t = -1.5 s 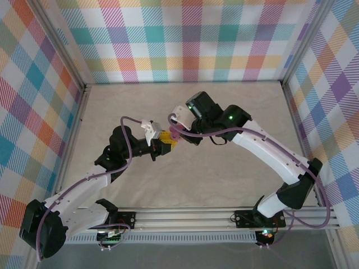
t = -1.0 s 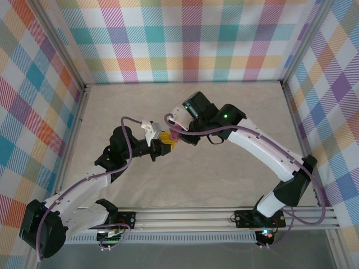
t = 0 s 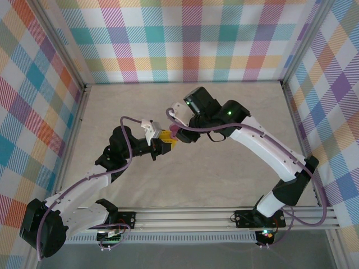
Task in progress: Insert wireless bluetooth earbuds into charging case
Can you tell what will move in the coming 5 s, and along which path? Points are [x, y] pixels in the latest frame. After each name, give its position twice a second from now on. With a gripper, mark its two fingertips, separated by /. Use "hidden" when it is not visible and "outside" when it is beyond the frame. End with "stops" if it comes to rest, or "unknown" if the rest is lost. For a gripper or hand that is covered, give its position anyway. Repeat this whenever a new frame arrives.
purple charging case: [176, 132] [173, 131] [170, 131] [167, 131] [164, 132] [163, 133] [163, 134] [162, 134] [162, 134] [163, 134] [169, 133]
purple earbud: [174, 135] [171, 135] [168, 135] [164, 136] [162, 137] [161, 138] [160, 138] [159, 138] [159, 138] [160, 138] [166, 137]
robot's left gripper: [174, 136]/[176, 140] [173, 136]/[175, 140] [167, 133]/[170, 137] [163, 136]/[165, 140] [161, 137]/[164, 141] [160, 138]/[163, 143] [159, 138]/[162, 143] [159, 139]/[162, 143] [159, 139]/[162, 143] [158, 139]/[161, 143] [166, 138]/[168, 142]
robot's right gripper: [178, 133]/[182, 126] [189, 117]/[194, 113] [189, 115]/[197, 116] [164, 119]/[171, 119] [154, 123]/[160, 123] [152, 125]/[158, 125] [150, 128]/[156, 127] [152, 128]/[156, 127] [153, 128]/[156, 127] [171, 126]/[174, 126] [197, 116]/[201, 116]

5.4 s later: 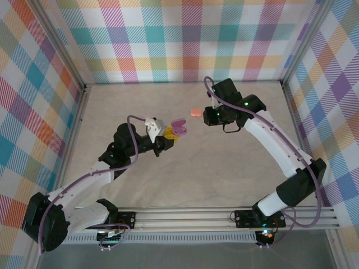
purple charging case: [179, 127] [189, 119] [190, 119] hidden hidden hidden hidden hidden hidden hidden [192, 122]
purple earbud: [177, 131] [187, 122] hidden hidden hidden hidden hidden hidden hidden hidden [190, 124]
robot's left gripper: [175, 131]/[178, 135] [186, 123]/[188, 127] [188, 123]/[190, 127] stops
robot's right gripper: [206, 116]/[210, 116] [197, 114]/[201, 113] [190, 118]/[194, 117] [187, 117]/[191, 115] [187, 116]/[193, 114] [186, 115]/[193, 112] [189, 117]/[196, 115] [186, 124]/[193, 120] [188, 123]/[194, 119] [188, 122]/[193, 119] [190, 114]/[196, 111]

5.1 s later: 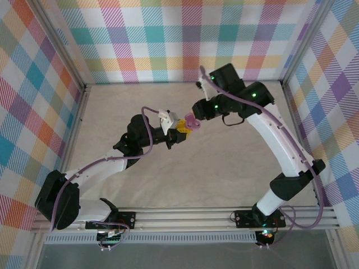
purple charging case: [192, 122] [192, 124] [193, 125] [193, 123] [193, 118] [194, 116] [195, 115] [197, 126] [195, 136] stops
robot's left gripper: [189, 125]/[191, 129] [189, 127]/[191, 132] [189, 127]/[191, 132] [189, 124]/[191, 128] [190, 119]/[192, 123] [190, 116]/[192, 121] [185, 110]/[196, 128] [168, 112]/[184, 127] [168, 115]/[184, 129] [165, 118]/[181, 130] [130, 109]/[151, 113]
robot's right gripper: [196, 109]/[203, 107] [194, 107]/[201, 105] [196, 120]/[203, 119] [198, 115]/[204, 119] [193, 111]/[196, 117] [193, 111]/[194, 114] [195, 109]/[196, 113] [197, 120]/[200, 123] [195, 134]/[198, 137] [193, 128]/[206, 135] [228, 113]/[247, 116]

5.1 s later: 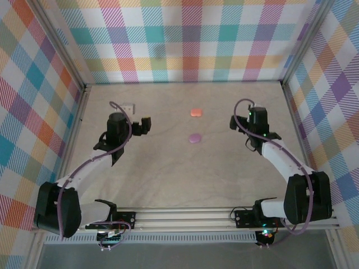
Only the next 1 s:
robot's left gripper: [127, 115]/[147, 118] [115, 128]/[135, 128] [115, 133]/[134, 133]
robot's right gripper: [236, 118]/[256, 122] [247, 128]/[266, 132] [242, 128]/[261, 130]

